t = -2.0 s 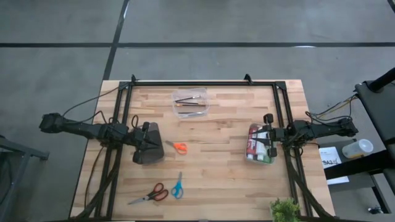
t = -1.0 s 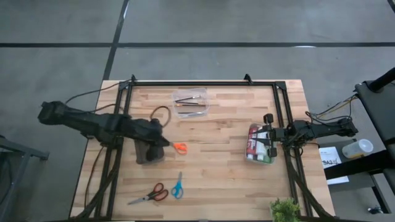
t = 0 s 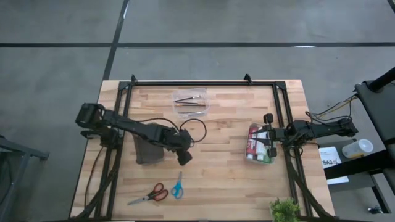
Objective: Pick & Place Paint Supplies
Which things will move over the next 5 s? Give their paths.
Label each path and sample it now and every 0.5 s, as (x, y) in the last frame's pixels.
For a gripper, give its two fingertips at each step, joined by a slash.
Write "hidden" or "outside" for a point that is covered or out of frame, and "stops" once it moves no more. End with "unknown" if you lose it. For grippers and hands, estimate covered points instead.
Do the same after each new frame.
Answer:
orange scissors: hidden hidden hidden (177, 147) (177, 147) (177, 147) (177, 142) hidden hidden (146, 147) (146, 147)
robot's left gripper: (186, 147)/(187, 150) (185, 149)/(187, 156) (181, 150)/(184, 156) (181, 149)/(183, 155) (182, 151)/(182, 151) (183, 151)/(184, 151) (189, 142)/(189, 142) (172, 136)/(172, 136) (152, 135)/(152, 135) (149, 136)/(149, 136) (147, 136)/(151, 135)

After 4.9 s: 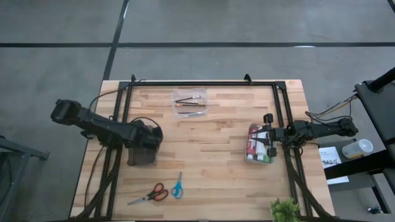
orange scissors: (146, 147) (146, 145) (147, 124) (149, 124) stops
dark gray plastic bin: (143, 146) (143, 144) (144, 126) stops
robot's left gripper: (148, 136)/(150, 135) (146, 128)/(152, 127) (148, 110)/(154, 110) (159, 114)/(165, 116) (160, 153)/(165, 155) (156, 174)/(161, 178) (158, 183)/(164, 186) (160, 188)/(165, 191) (160, 186)/(166, 189) (165, 187)/(169, 191) (162, 190)/(166, 195)

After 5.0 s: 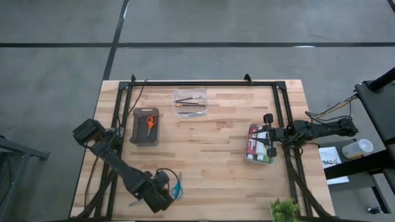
red and black scissors: (151, 195) (151, 195) (150, 196) (151, 196) (152, 196) (153, 197) (152, 184) (151, 163) (143, 139) (141, 119) (144, 123)
robot's left gripper: (162, 190)/(166, 195) (160, 190)/(164, 195) (156, 185)/(161, 188) (154, 183)/(161, 183) (155, 183)/(160, 183) (156, 183)/(159, 183) (157, 181)/(160, 181) (154, 156)/(157, 155) (146, 123)/(149, 123) (142, 103)/(146, 102) (145, 108)/(148, 108)

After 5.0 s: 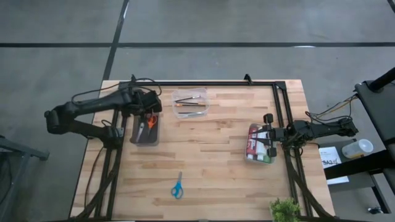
red and black scissors: (144, 123) (146, 127) (148, 130) stops
robot's left gripper: (145, 108)/(148, 108) (146, 116)/(149, 115) (146, 116)/(153, 115) (157, 118)/(165, 118) (161, 145)/(169, 146) (174, 179)/(181, 183) (176, 191)/(183, 196) (172, 189)/(180, 193) (165, 173)/(170, 176) (166, 172)/(170, 174) (170, 172)/(171, 172)

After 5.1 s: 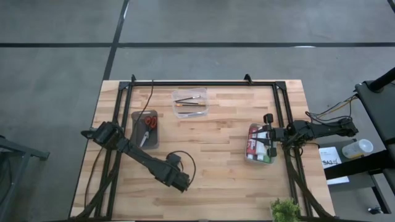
blue scissors: hidden hidden hidden hidden hidden hidden (176, 172) (176, 172) (175, 170) (169, 160) (154, 142)
robot's left gripper: (171, 172)/(171, 172) (171, 172)/(171, 172) (174, 173)/(174, 174) (172, 172)/(175, 174) (174, 173)/(177, 175) (167, 169)/(170, 171) (167, 171)/(170, 173) (169, 172)/(169, 173) (170, 173)/(170, 173) (167, 168)/(168, 168) (148, 145)/(149, 145)

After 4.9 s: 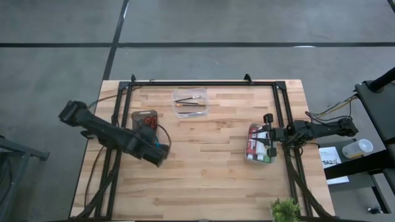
blue scissors: (155, 144) (150, 138) (145, 133) stops
robot's left gripper: (153, 150)/(154, 150) (140, 132)/(141, 132) (140, 133)/(141, 133) (143, 135)/(146, 135) (144, 135)/(149, 136) (163, 120)/(168, 123) (187, 126)/(188, 127) (172, 134)/(172, 134) (161, 135)/(161, 135) (155, 135)/(155, 135) (155, 136)/(155, 136)

